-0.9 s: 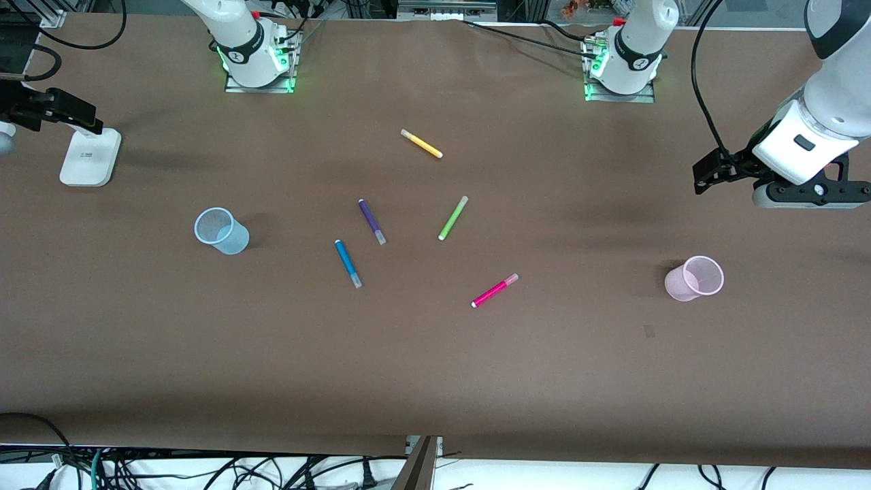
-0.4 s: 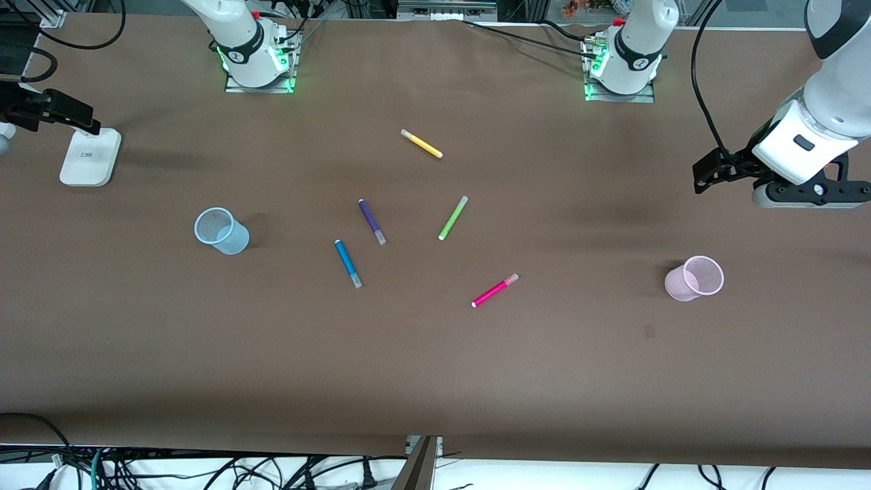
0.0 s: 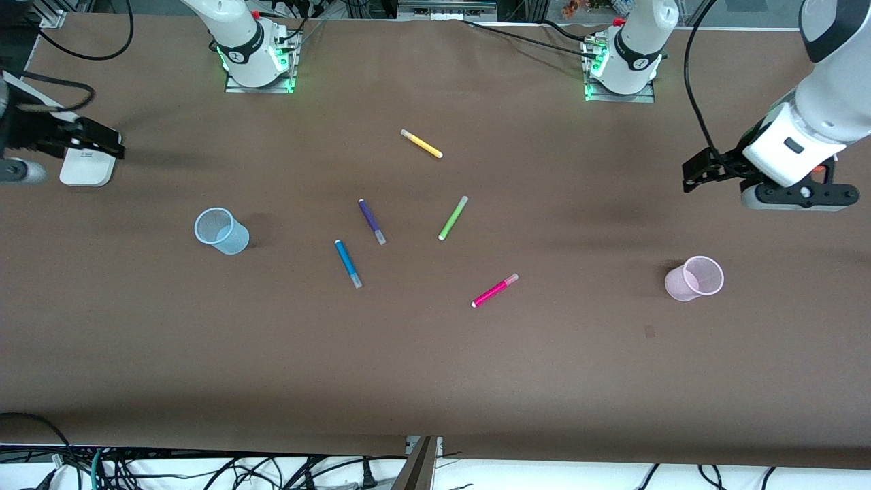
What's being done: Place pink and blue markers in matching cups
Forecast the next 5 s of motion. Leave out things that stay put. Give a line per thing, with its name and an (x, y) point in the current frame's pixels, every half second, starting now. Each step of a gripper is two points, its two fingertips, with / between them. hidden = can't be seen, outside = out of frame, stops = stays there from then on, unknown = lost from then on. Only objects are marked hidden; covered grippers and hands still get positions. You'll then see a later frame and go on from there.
blue marker: (348, 263) (348, 263) (348, 263) hidden hidden hidden hidden hidden (214, 225) stops
pink marker: (494, 290) (494, 290) (494, 290) (494, 290) (494, 290) (499, 293) (536, 287) (570, 280) hidden hidden hidden
robot's left gripper: (685, 188)/(738, 189) (604, 213)/(650, 221) (537, 265)/(570, 289) (496, 269)/(520, 296) (497, 266)/(520, 293) (507, 276)/(515, 286) (546, 269)/(551, 274) (619, 248)/(625, 254) (705, 241)/(710, 249) (767, 243)/(774, 250) (750, 246)/(757, 254)
robot's right gripper: (66, 153)/(121, 154) (185, 225)/(231, 218) (284, 265)/(322, 253) (323, 278)/(357, 265) (332, 285)/(364, 272) (345, 284)/(360, 278) (344, 288)/(350, 284) (272, 263)/(276, 257) (235, 235)/(236, 228) (227, 222)/(227, 215) (228, 223)/(227, 214)

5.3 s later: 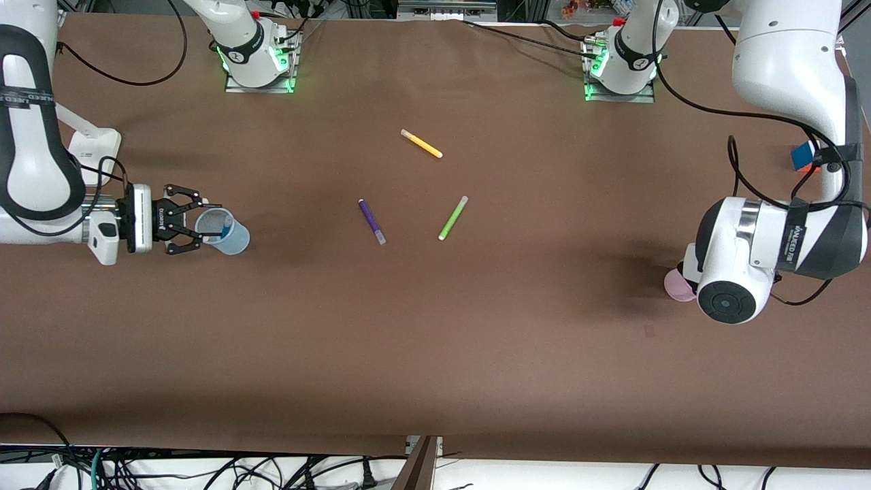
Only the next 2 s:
robot's left gripper: (752, 239)/(758, 246) (732, 234)/(738, 242) (735, 249)/(742, 257) (732, 246)/(753, 268) (692, 237)/(736, 261)
robot's right gripper: (220, 233)/(220, 208) (160, 243)/(176, 208) (148, 227)/(184, 217) (99, 201)/(148, 200) (43, 160)/(101, 161)

